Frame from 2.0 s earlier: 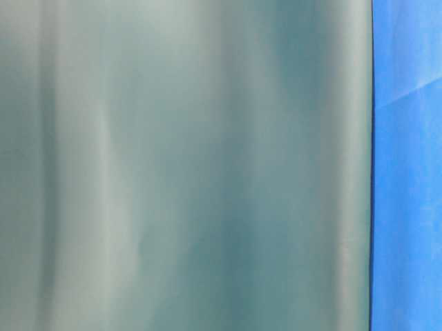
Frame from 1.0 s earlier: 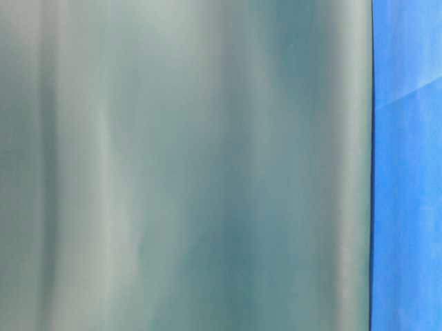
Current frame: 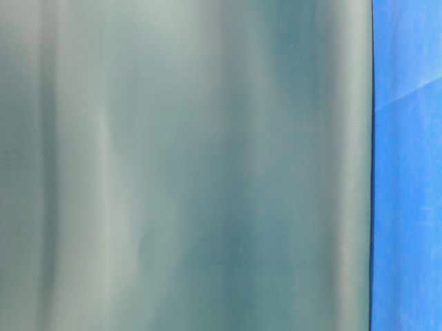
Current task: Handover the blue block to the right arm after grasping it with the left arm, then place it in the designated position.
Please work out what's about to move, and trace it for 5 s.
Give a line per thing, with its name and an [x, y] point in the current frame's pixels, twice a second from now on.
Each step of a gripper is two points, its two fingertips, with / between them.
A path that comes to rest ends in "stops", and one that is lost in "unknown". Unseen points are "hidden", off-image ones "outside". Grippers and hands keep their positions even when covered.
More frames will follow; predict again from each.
left gripper: outside outside [117, 83]/[142, 98] [130, 79]/[153, 96] [179, 85]/[194, 101] [228, 91]/[236, 107] [237, 95]/[244, 111] [243, 97]/[248, 112] [245, 96]/[250, 110] [317, 84]/[322, 95] outside

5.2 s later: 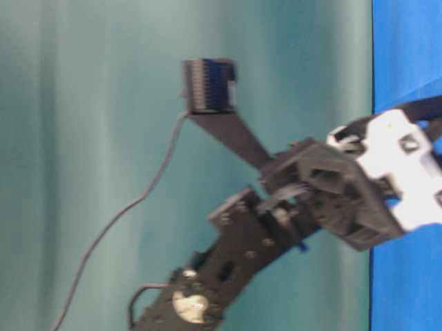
blue block: hidden hidden hidden hidden [405, 139] [234, 148] [155, 156] [152, 158] [154, 160] [136, 180] [111, 210]
left gripper: outside outside outside outside [434, 126]/[428, 139] [250, 135]/[253, 149] [166, 142]/[173, 156] [162, 145]/[170, 159] [164, 147]/[171, 161] [141, 165]/[152, 178] [109, 195]/[127, 206]

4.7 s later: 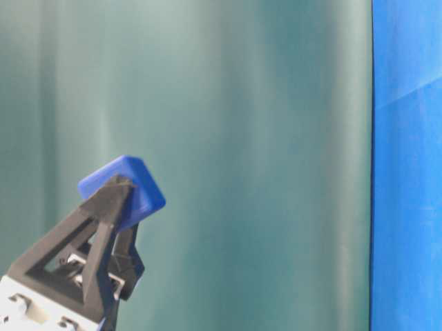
blue block: [122, 194] [103, 221] stops
left gripper: [122, 178]/[137, 190] [99, 208]/[120, 218] stops

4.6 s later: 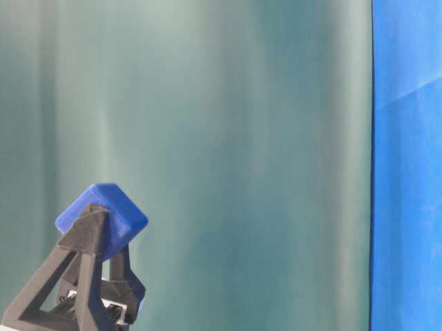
blue block: [102, 221] [102, 221] [102, 221] [101, 221] [101, 221] [107, 219] [109, 215] [107, 178] [101, 100] [98, 69] [106, 60]
left gripper: [98, 206]/[119, 218] [98, 206]/[119, 218] [98, 207]/[119, 218] [98, 207]/[119, 218] [98, 206]/[119, 218] [106, 203]/[124, 215] [104, 202]/[125, 213] [92, 223]/[123, 222] [88, 269]/[121, 248] [88, 286]/[121, 263] [94, 288]/[126, 265]
right gripper: outside outside [56, 227]/[139, 215] [57, 233]/[140, 222] [58, 244]/[140, 234] [67, 245]/[149, 234] [68, 240]/[150, 231] [69, 201]/[146, 191] [71, 127]/[134, 111] [70, 99]/[130, 80] [82, 93]/[122, 69]

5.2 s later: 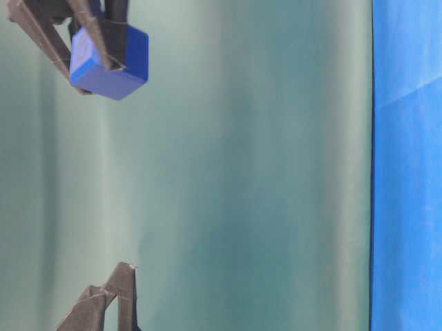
blue block: [109, 59] [111, 55] [113, 51] [115, 48] [116, 48] [117, 47] [134, 40] [173, 22] [187, 16] [198, 18] [281, 47]
right gripper: [87, 94]/[117, 68] [95, 92]/[111, 68] [103, 90]/[104, 67] [109, 88]/[99, 67] [110, 88]/[101, 67] [111, 87]/[102, 67] [130, 80]/[122, 58] [169, 62]/[164, 37] [182, 56]/[179, 30] [194, 58]/[193, 33] [273, 89]/[284, 68]

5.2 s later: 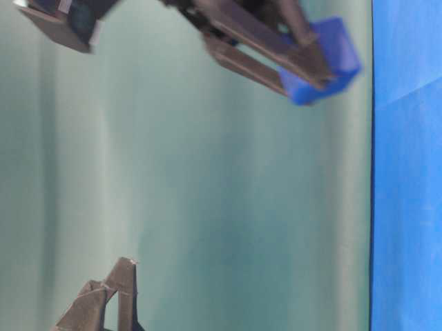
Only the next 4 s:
blue block: [320, 61] [416, 94] hidden hidden hidden hidden hidden hidden hidden
right gripper: [310, 104]/[327, 85] [404, 132]/[434, 121] outside outside outside outside [292, 116]/[307, 110] [162, 72]/[167, 69] [134, 57]/[140, 54]

